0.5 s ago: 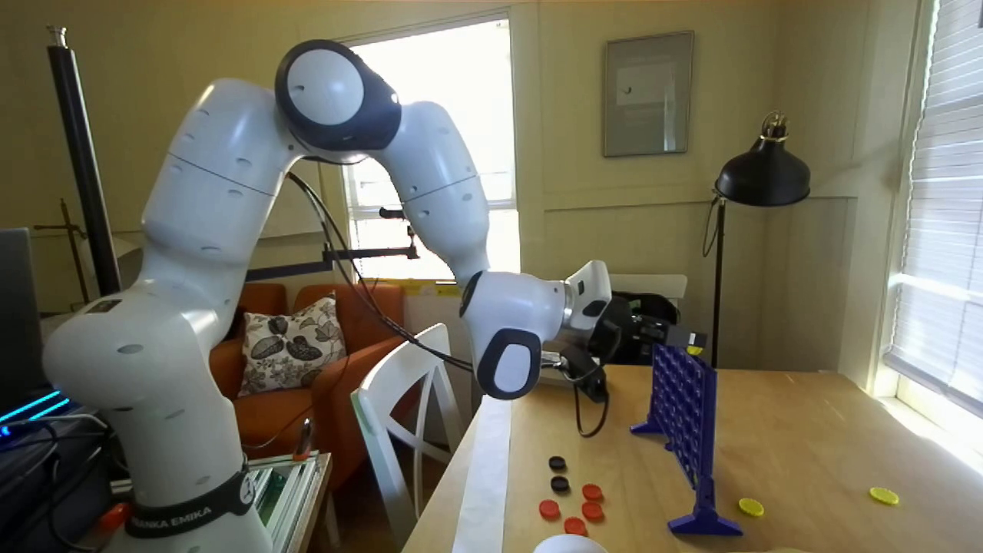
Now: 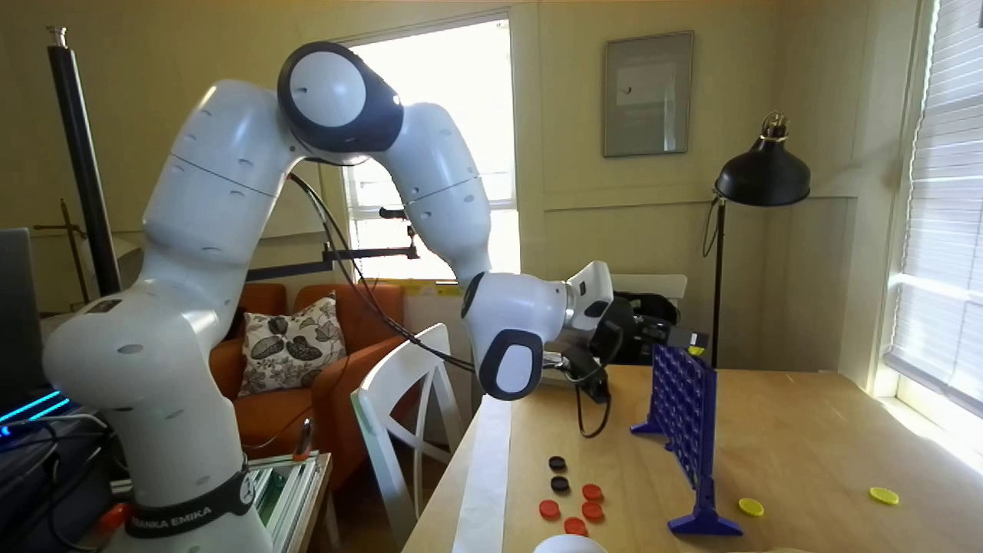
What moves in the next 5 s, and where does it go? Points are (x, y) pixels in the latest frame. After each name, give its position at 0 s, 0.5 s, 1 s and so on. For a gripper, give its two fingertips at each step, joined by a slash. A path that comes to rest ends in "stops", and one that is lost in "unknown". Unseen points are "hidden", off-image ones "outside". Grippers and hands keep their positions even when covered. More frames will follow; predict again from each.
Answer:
gripper: (704, 339)/(690, 335) (705, 342)/(691, 337) (706, 343)/(693, 339) (707, 345)/(694, 340) (706, 346)/(693, 341) (707, 347)/(694, 341) (712, 354)/(684, 342) (711, 352)/(678, 338) (706, 320)/(673, 311) (690, 326)/(658, 314) (655, 347)/(626, 330)

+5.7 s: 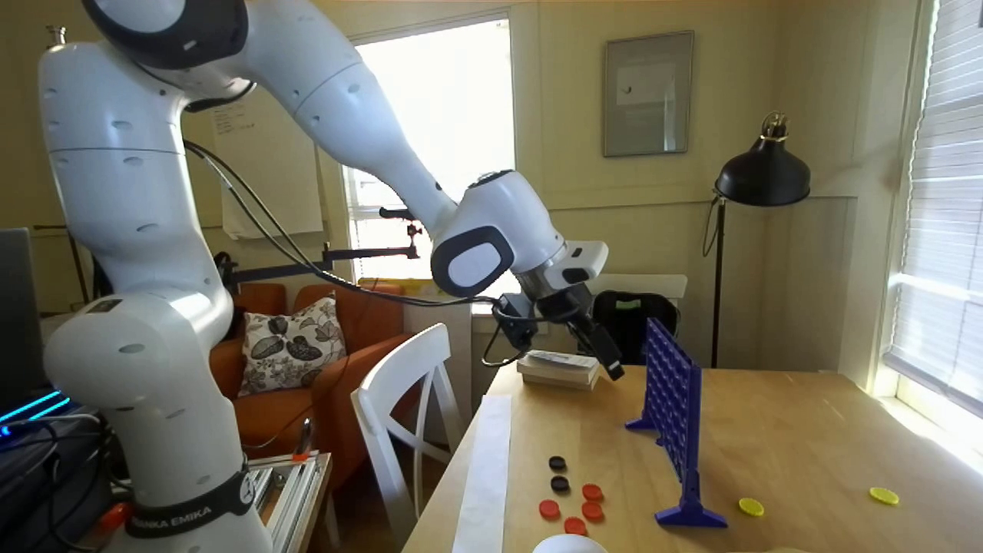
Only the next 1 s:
gripper: (618, 375)/(593, 351) (595, 377)/(573, 352) (588, 384)/(568, 358)

